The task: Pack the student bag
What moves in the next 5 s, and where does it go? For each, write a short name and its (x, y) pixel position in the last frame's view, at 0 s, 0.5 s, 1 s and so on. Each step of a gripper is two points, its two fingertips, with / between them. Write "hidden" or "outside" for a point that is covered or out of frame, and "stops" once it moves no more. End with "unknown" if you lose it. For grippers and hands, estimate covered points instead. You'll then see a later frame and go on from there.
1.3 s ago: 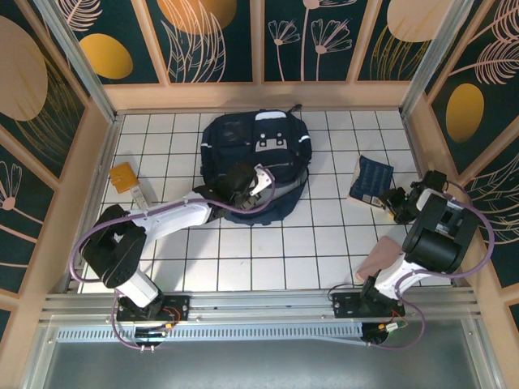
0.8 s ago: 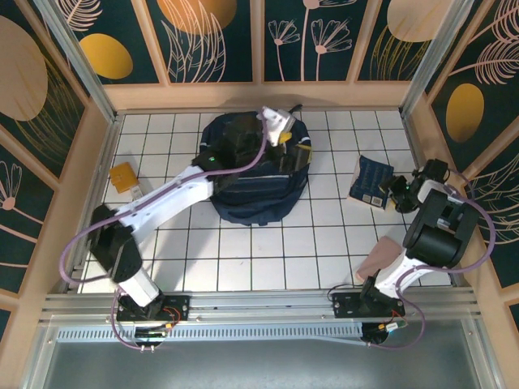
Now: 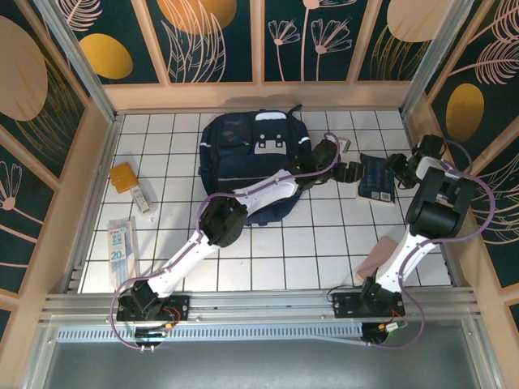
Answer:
blue book with yellow label: (376, 178) (361, 182) (346, 185) (331, 189) (333, 189) (335, 189) (332, 188) (331, 185) (333, 185) (325, 156) (279, 171)
robot's left gripper: (342, 165)/(360, 169) (337, 177)/(356, 181) (329, 176)/(342, 179) (309, 185)/(324, 187) (306, 193)/(315, 194) (310, 196)/(310, 196) (307, 193)/(307, 193) (308, 194)/(308, 194) (310, 196)/(312, 197) (303, 151)/(322, 150) (269, 161)/(288, 151)
robot's right gripper: (386, 167)/(399, 178) (384, 167)/(396, 176) (358, 179)/(365, 182) (351, 187)/(358, 193) (344, 201)/(352, 211) (341, 199)/(346, 206) (340, 197)/(343, 204) (334, 197)/(336, 201) (333, 199)/(334, 200) (325, 177)/(328, 177) (289, 194)/(291, 193)

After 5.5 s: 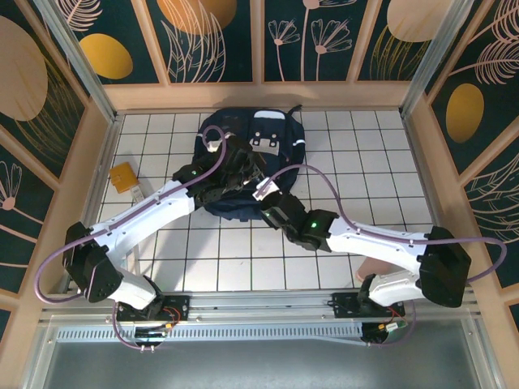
navy blue backpack: (248, 161) (248, 161) (248, 161) (248, 161) (248, 161) (248, 161) (249, 162) (251, 163) (252, 164) (253, 158) (253, 152)
blue book with yellow label: (259, 173) (248, 177) (273, 183) (280, 193) (276, 192) (297, 181) (299, 187) (293, 198) (287, 209) (289, 202) (294, 190)
robot's left gripper: (251, 168)/(259, 162) (232, 169)/(234, 167) (261, 168)/(263, 168) (272, 178)/(273, 179) (258, 172)/(260, 173) (218, 156)/(236, 170) (236, 190)/(238, 204) (240, 188)/(240, 188) (246, 157)/(246, 157) (263, 139)/(265, 142) (239, 164)/(248, 188)
robot's right gripper: (272, 199)/(274, 197) (265, 213)/(280, 200) (290, 195)/(307, 191) (284, 218)/(287, 212) (281, 215)/(281, 214) (296, 199)/(297, 200) (325, 195)/(326, 196) (320, 200)/(322, 201) (292, 224)/(293, 225) (271, 216)/(272, 218) (294, 198)/(295, 200)

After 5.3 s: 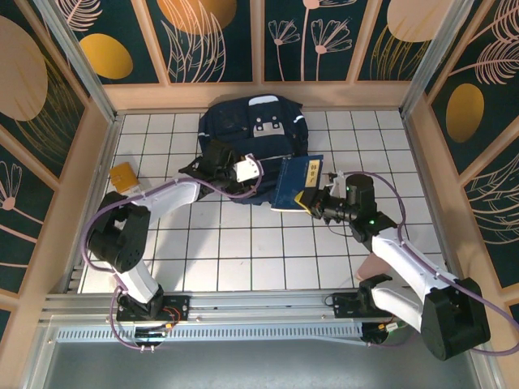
navy blue backpack: (254, 148) (254, 148) (254, 148) (258, 154) (269, 178) (269, 182) stops
blue book with yellow label: (297, 183) (318, 180) (328, 179) (313, 185) (275, 194) (259, 179) (260, 173) (260, 170) (259, 164) (261, 164) hidden
robot's left gripper: (246, 166)/(253, 187) (260, 169)/(263, 186) (267, 174)/(267, 174) (268, 143)/(268, 143) (280, 134)/(280, 134) (278, 141)/(278, 141) (273, 147)/(273, 147) (273, 147)/(273, 147) (270, 153)/(270, 154) (267, 153)/(273, 168) (214, 158)/(237, 165)
robot's right gripper: (296, 199)/(297, 200) (324, 190)/(325, 192) (325, 191)/(326, 193) (311, 202)/(312, 203) (277, 207)/(278, 209) (259, 192)/(260, 194) (269, 179)/(274, 185) (275, 183)/(276, 184) (273, 175)/(276, 181) (300, 177)/(306, 182) (327, 196)/(337, 203)

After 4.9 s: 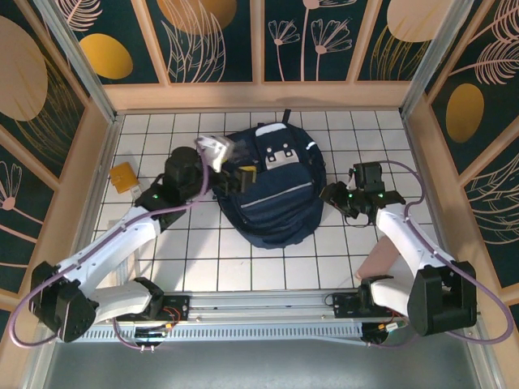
navy blue backpack: (268, 182) (267, 182) (267, 182) (267, 182) (268, 173) (263, 167) (269, 166) stops
robot's left gripper: (231, 154)/(253, 168) (194, 195)/(207, 191) (205, 184)/(217, 177) (215, 188)/(216, 186) (224, 197)/(224, 197) (230, 200)/(230, 200) (247, 197)/(247, 196) (247, 193)/(247, 193) (244, 198)/(244, 198) stops
robot's right gripper: (323, 196)/(332, 203) (288, 189)/(300, 192) (261, 194)/(280, 195) (296, 217)/(314, 226) (321, 191)/(321, 192) (313, 165)/(326, 171) (251, 239)/(264, 235) (251, 225)/(262, 217) (245, 213)/(256, 206) (257, 203)/(260, 202) (261, 208)/(262, 208)

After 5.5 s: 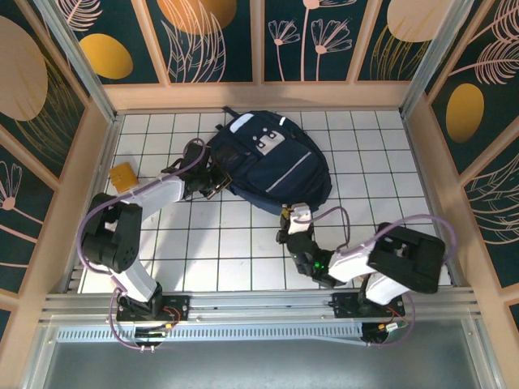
navy blue backpack: (269, 163) (266, 163) (263, 164) (259, 164) (255, 165) (251, 168) (247, 172) (247, 172) (246, 170) (243, 166) (244, 165)
robot's left gripper: (226, 181)/(226, 181) (210, 170)/(220, 166) (221, 222)/(238, 212) (222, 219)/(233, 208) (211, 197)/(211, 197) (214, 192)/(232, 183) (218, 221)/(234, 206) (205, 237)/(221, 218) (210, 220)/(210, 219) (198, 211)/(198, 211) (209, 204)/(210, 204)
robot's right gripper: (287, 210)/(287, 210) (288, 219)/(289, 219) (263, 221)/(263, 221) (252, 226)/(252, 226) (268, 213)/(268, 213) (264, 218)/(264, 218) (250, 227)/(250, 226) (245, 225)/(245, 225) (242, 227)/(242, 226) (287, 194)/(287, 194) (291, 181)/(294, 180)

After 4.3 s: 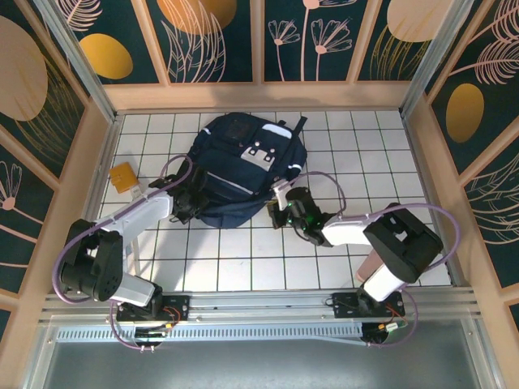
navy blue backpack: (244, 168) (242, 162) (248, 169) (250, 172) (250, 172) (250, 172) (250, 172) (251, 174) (252, 176) (253, 177) (258, 174)
robot's left gripper: (196, 209)/(196, 209) (205, 204)/(205, 204) (225, 224)/(237, 220) (227, 188)/(242, 199) (231, 183)/(233, 199) (235, 187)/(235, 207) (238, 192)/(237, 203) (240, 182)/(240, 182) (239, 188)/(239, 188) (238, 186)/(238, 187) (238, 182)/(238, 182)
robot's right gripper: (270, 206)/(270, 206) (291, 182)/(291, 182) (304, 176)/(314, 175) (309, 163)/(319, 160) (317, 156)/(328, 154) (311, 164)/(320, 160) (301, 168)/(306, 161) (302, 165)/(305, 155) (299, 173)/(299, 163) (297, 181)/(296, 176) (301, 175)/(301, 175)

